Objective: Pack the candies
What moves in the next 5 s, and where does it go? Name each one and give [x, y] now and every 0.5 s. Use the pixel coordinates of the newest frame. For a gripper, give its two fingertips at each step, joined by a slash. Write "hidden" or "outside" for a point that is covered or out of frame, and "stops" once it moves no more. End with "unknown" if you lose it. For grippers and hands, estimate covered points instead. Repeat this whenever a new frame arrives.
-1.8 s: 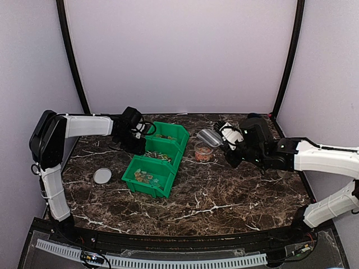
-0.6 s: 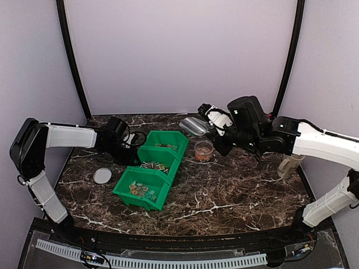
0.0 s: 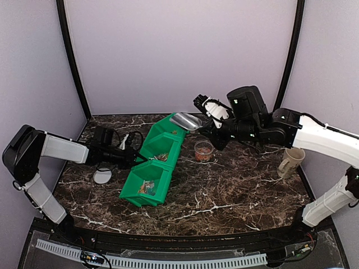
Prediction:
green three-compartment candy bin: [155, 161] [150, 164] [146, 171] [144, 176] [144, 178] [144, 179] [144, 179] [144, 179] [145, 178] [146, 176] [147, 175]
metal scoop: [190, 123] [182, 135] [177, 156] [171, 170] [162, 174] [155, 176] [155, 176] [157, 175] [159, 174] [163, 169] [178, 159]
robot's left gripper: [146, 161]/[147, 161] [139, 160]/[141, 159] [133, 166]/[135, 166] [133, 167]/[135, 168] [134, 168]/[136, 169] [134, 170]/[136, 171] [133, 170]/[135, 170] [134, 168]/[136, 169] stops
robot's right gripper: [200, 131]/[202, 129] [193, 136]/[194, 134] [188, 165]/[189, 163] [180, 169]/[181, 167] [171, 173]/[172, 171] [162, 176]/[162, 174] [161, 179]/[162, 177] [167, 179]/[167, 177] [169, 179]/[170, 178] [173, 175]/[174, 173] [182, 161]/[184, 159]

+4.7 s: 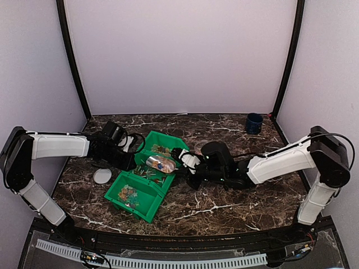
metal scoop: [165, 166] [185, 156] [204, 146] [214, 146] [216, 148] [215, 149] [215, 149] [215, 150] [211, 149] [197, 146] [182, 160]
robot's right gripper: [175, 172]/[177, 170] [189, 153]/[191, 151] [212, 147]/[214, 145] [222, 153]/[224, 151] [224, 154]/[225, 153] [223, 155]/[225, 154] [223, 154]/[225, 152] [224, 153]/[226, 152] [225, 152]/[227, 151] [207, 150]/[209, 147] [187, 163]/[187, 160]

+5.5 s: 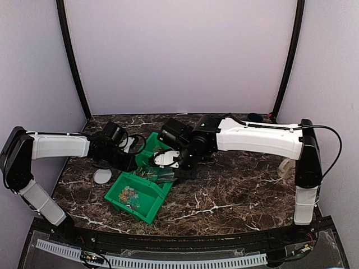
metal scoop: [167, 175] [161, 176] [156, 178] [152, 179] [153, 178] [155, 176] [159, 173] [171, 158] [189, 143] [210, 137] [220, 134]
robot's right gripper: [179, 174]/[179, 171] [171, 173]/[172, 171] [161, 178]/[161, 176] [156, 182]/[156, 180] [160, 182]/[160, 180] [162, 181]/[163, 179] [168, 179]/[168, 177] [178, 167]/[179, 165] [201, 149]/[203, 147] [219, 145]/[220, 144] [227, 144]/[229, 143]

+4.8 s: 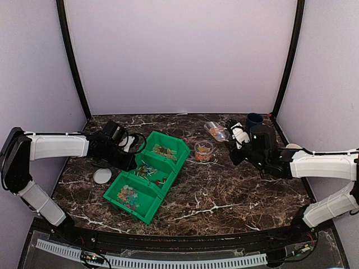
metal scoop: [220, 134] [221, 136] [220, 140] [217, 144] [216, 147] [215, 148] [215, 148] [216, 149] [214, 149] [213, 148] [213, 142]
robot's right gripper: [226, 143]/[228, 142] [227, 144]/[229, 143] [227, 149]/[228, 148] [223, 150]/[225, 149] [224, 153]/[225, 151] [223, 154]/[224, 152] [222, 154]/[224, 152] [224, 154]/[225, 152] [223, 153]/[224, 152] [224, 152]/[226, 150] [222, 146]/[224, 144]

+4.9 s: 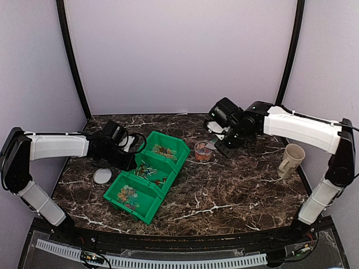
metal scoop: [214, 145] [208, 122] [203, 104] [203, 106] [204, 101] [207, 104] [210, 111] [213, 117] [212, 126] [210, 132] [210, 133]
robot's left gripper: [134, 166]/[136, 166] [134, 166]/[136, 167] [134, 169]/[136, 169] [136, 168]/[138, 169] [136, 167]/[141, 168] [133, 165]/[143, 167] [131, 153]/[145, 157] [137, 141]/[152, 144] [141, 148]/[153, 151] [144, 149]/[153, 151] [148, 150]/[151, 151]
robot's right gripper: [223, 149]/[225, 147] [218, 122]/[220, 122] [208, 107]/[210, 107] [209, 109]/[211, 110] [211, 104]/[213, 104] [212, 103]/[214, 104] [221, 115]/[223, 115] [218, 123]/[220, 123] [219, 135]/[221, 135] [216, 138]/[218, 138] [216, 140]/[218, 139]

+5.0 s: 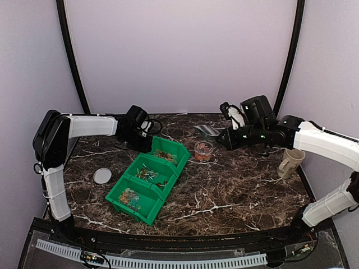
green three-compartment candy bin: [148, 179] [148, 182] [142, 187] [140, 189] [139, 191] [138, 194] [138, 196] [140, 195] stops
metal scoop: [210, 133] [208, 126] [193, 133] [180, 156] [175, 166] [168, 169] [163, 170] [170, 169] [174, 168] [176, 152] [198, 146]
robot's left gripper: [148, 150]/[151, 151] [147, 152]/[149, 152] [142, 155]/[144, 155] [141, 156]/[143, 157] [143, 158]/[145, 159] [144, 160]/[146, 160] stops
robot's right gripper: [216, 140]/[218, 139] [215, 133]/[217, 132] [201, 138]/[203, 137] [188, 158]/[189, 156] [187, 166]/[188, 164] [180, 168]/[180, 166] [171, 172]/[172, 170] [180, 173]/[181, 171] [182, 174]/[183, 173] [186, 161]/[187, 159] [209, 154]/[210, 152]

